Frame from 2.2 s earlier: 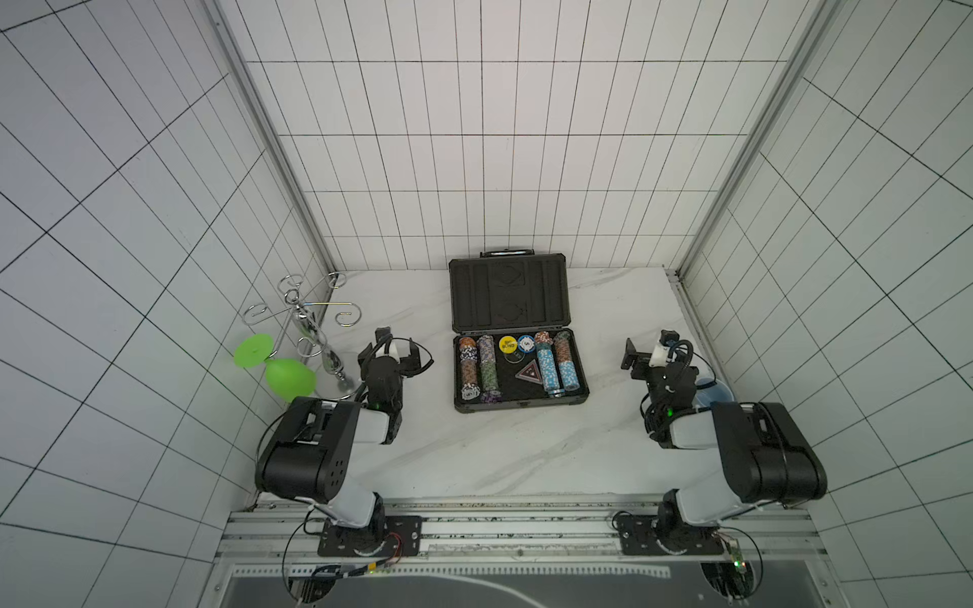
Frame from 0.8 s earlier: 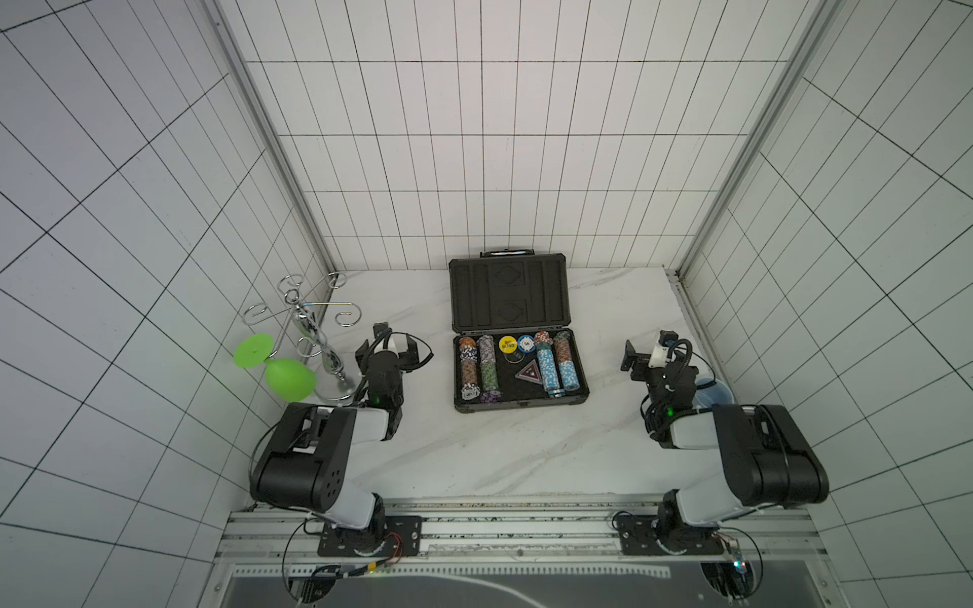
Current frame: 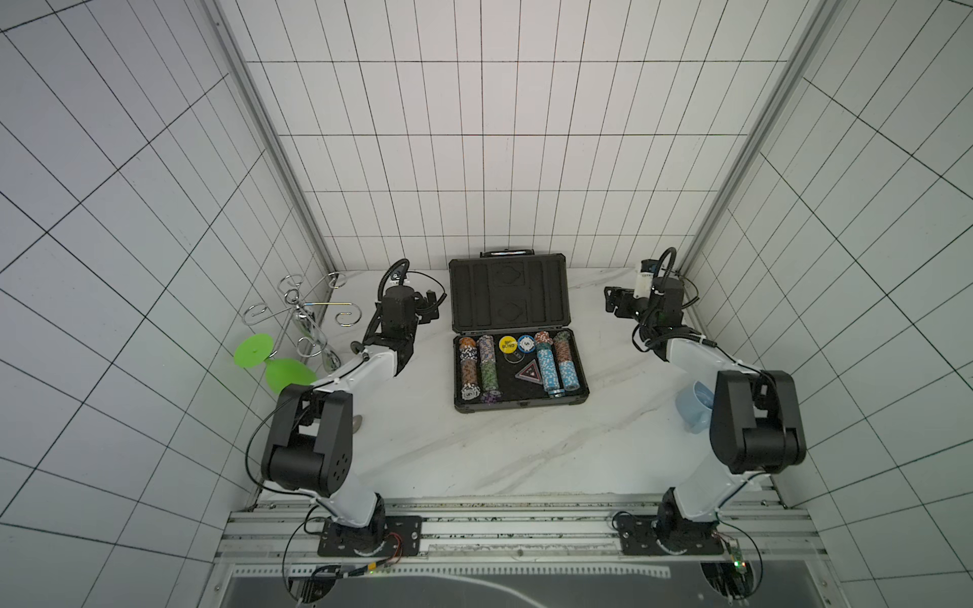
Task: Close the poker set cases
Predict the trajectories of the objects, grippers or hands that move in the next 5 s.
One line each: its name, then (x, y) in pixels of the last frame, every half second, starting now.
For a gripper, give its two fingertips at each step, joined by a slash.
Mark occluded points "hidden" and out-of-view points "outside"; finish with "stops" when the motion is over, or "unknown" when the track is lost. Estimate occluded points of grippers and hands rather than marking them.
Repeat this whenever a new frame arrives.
robot's left gripper: (393, 296)/(429, 292) (415, 306)/(447, 301) (417, 305)/(449, 300) (420, 306)/(451, 301) (418, 303)/(448, 296) (429, 283)/(456, 278) (443, 281)/(461, 279) (450, 287)/(452, 287) (451, 295)/(453, 295) (451, 302)/(453, 302) (451, 305)/(454, 306)
robot's right gripper: (606, 289)/(632, 292) (570, 275)/(590, 276) (556, 271)/(573, 272) (552, 266)/(564, 267) (554, 263)/(561, 264) (559, 260)/(566, 259) (566, 265)/(573, 264) (573, 270)/(574, 269) (584, 278)/(593, 277) (592, 291)/(607, 290) (584, 307)/(598, 305)

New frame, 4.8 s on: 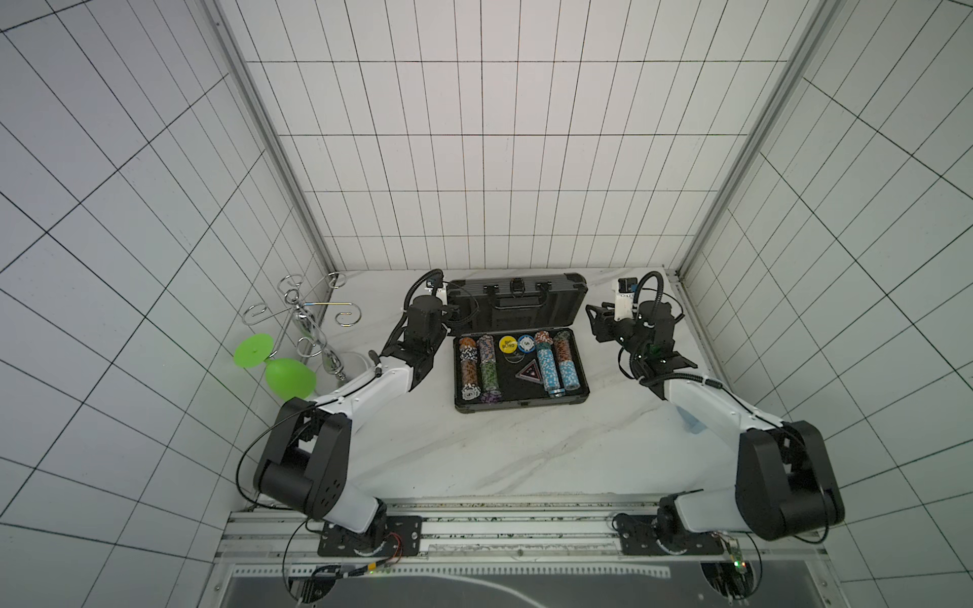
dark gray poker set case: (518, 342) (518, 345) (520, 353) (520, 358) (520, 360) (521, 361) (521, 362) (521, 362) (521, 359) stops
robot's left gripper: (451, 303)/(454, 303) (451, 311)/(454, 312) (452, 327)/(455, 327) (460, 368)/(461, 368) (465, 394)/(465, 394) (468, 404)/(468, 404) (465, 385)/(466, 385) (470, 358)/(500, 361) (474, 353)/(503, 355) (482, 348)/(510, 349) (485, 347)/(515, 348)
robot's right gripper: (587, 307)/(602, 305) (582, 306)/(596, 303) (578, 337)/(591, 336) (563, 361)/(576, 358) (552, 389)/(564, 385) (556, 401)/(569, 398) (561, 403)/(575, 400) (569, 397)/(590, 396) (570, 389)/(591, 391) (575, 369)/(596, 372) (574, 355)/(598, 355)

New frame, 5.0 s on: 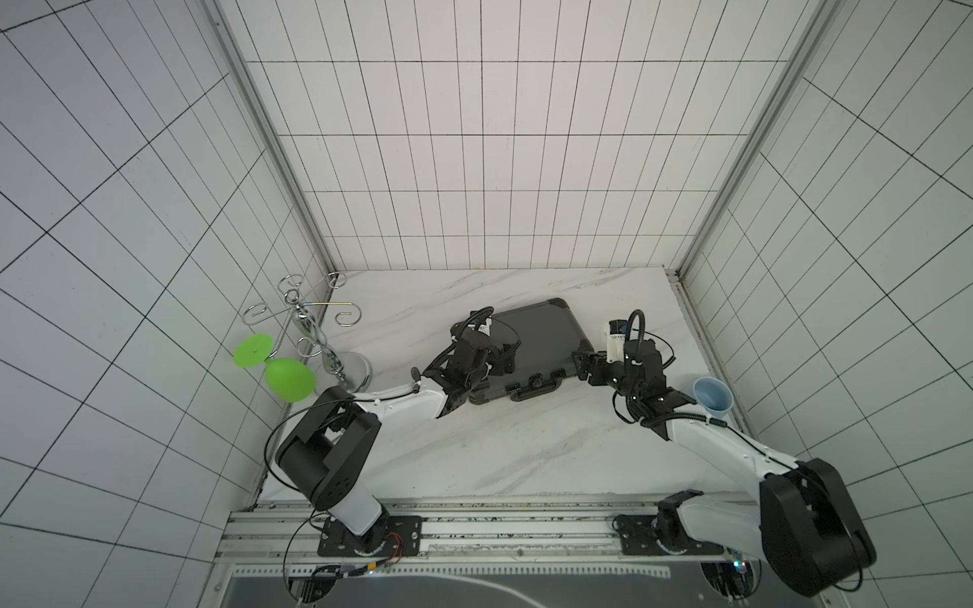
robot's right gripper: (573, 354)/(597, 355) (554, 368)/(576, 364) (552, 373)/(575, 372) (553, 375)/(575, 374) (557, 368)/(579, 366) (553, 384)/(573, 380) (545, 395)/(558, 390) (542, 394)/(555, 390) (540, 390)/(554, 384) (540, 392)/(552, 385) (541, 374)/(555, 361)

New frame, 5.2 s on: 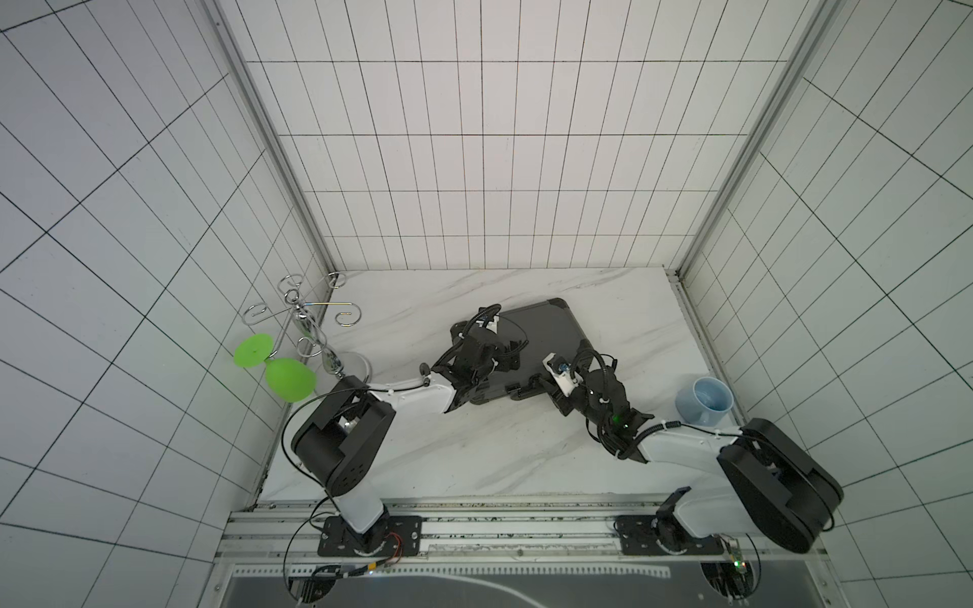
robot's left gripper: (489, 341)/(520, 345) (489, 342)/(520, 345) (489, 342)/(520, 346) (489, 342)/(520, 346) (489, 342)/(520, 346) (489, 342)/(520, 346) (490, 340)/(520, 345) (489, 341)/(519, 348) (488, 344)/(518, 353) (492, 350)/(520, 364) (502, 359)/(528, 377)
robot's right gripper: (540, 380)/(554, 366) (536, 391)/(551, 377) (537, 386)/(553, 374) (540, 376)/(559, 366) (558, 369)/(578, 366) (571, 370)/(591, 373) (568, 362)/(586, 365) (558, 361)/(575, 362) (555, 370)/(568, 370) stops

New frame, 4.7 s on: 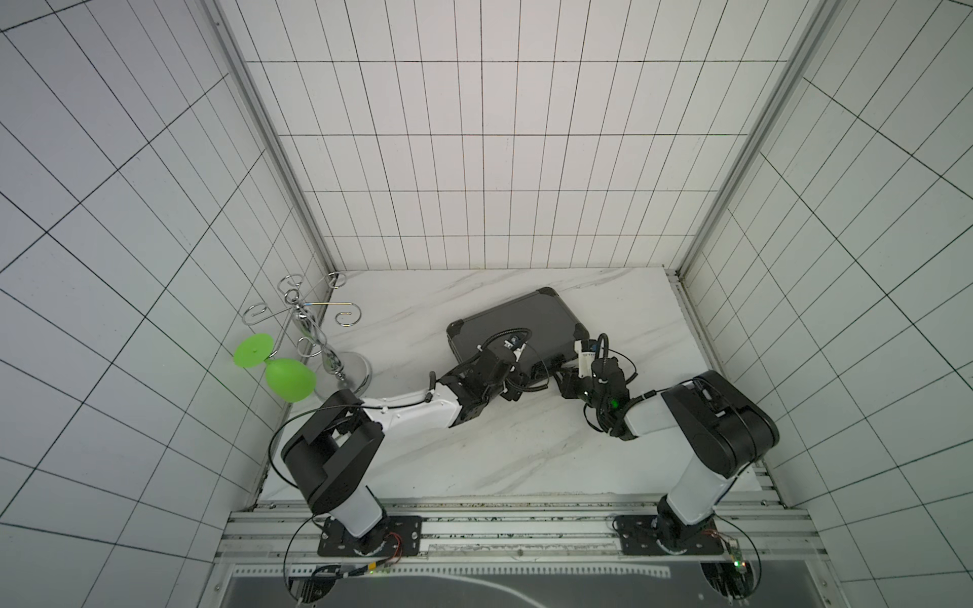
robot's left gripper: (500, 357)/(526, 373) (498, 353)/(524, 370) (488, 324)/(517, 335) (478, 325)/(508, 334) (473, 331)/(502, 337) (482, 328)/(509, 333) (501, 333)/(524, 339) (510, 335)/(511, 335) (517, 338)/(518, 338) (527, 342)/(527, 342) (527, 342)/(528, 342)

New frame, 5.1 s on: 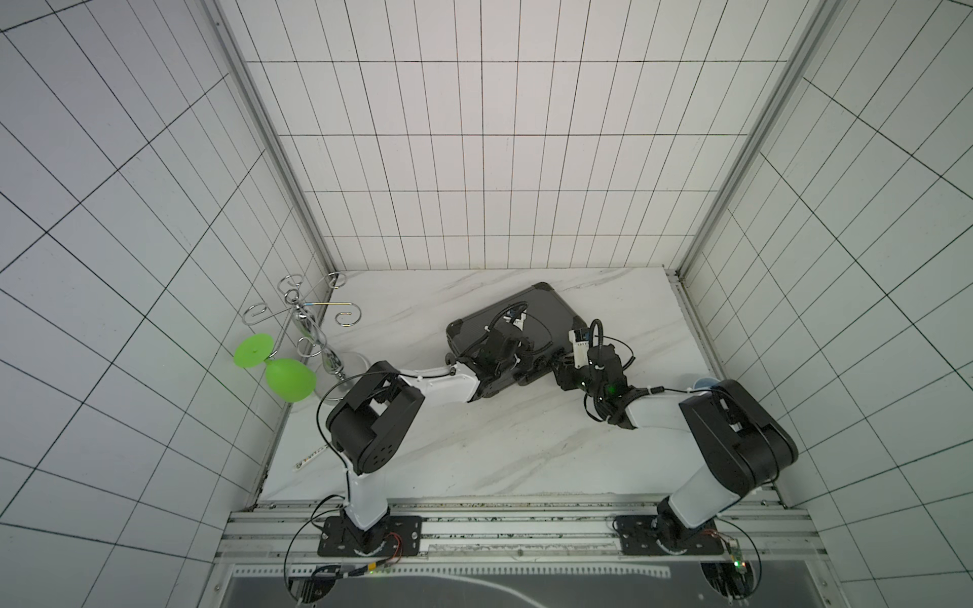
robot's right gripper: (551, 362)/(565, 360) (546, 368)/(559, 366) (545, 365)/(558, 363) (538, 360)/(551, 357) (546, 354)/(560, 347) (557, 367)/(568, 352) (552, 381)/(558, 366) (545, 376)/(549, 365) (540, 373)/(545, 362) (540, 367)/(542, 360) (535, 362)/(536, 358)

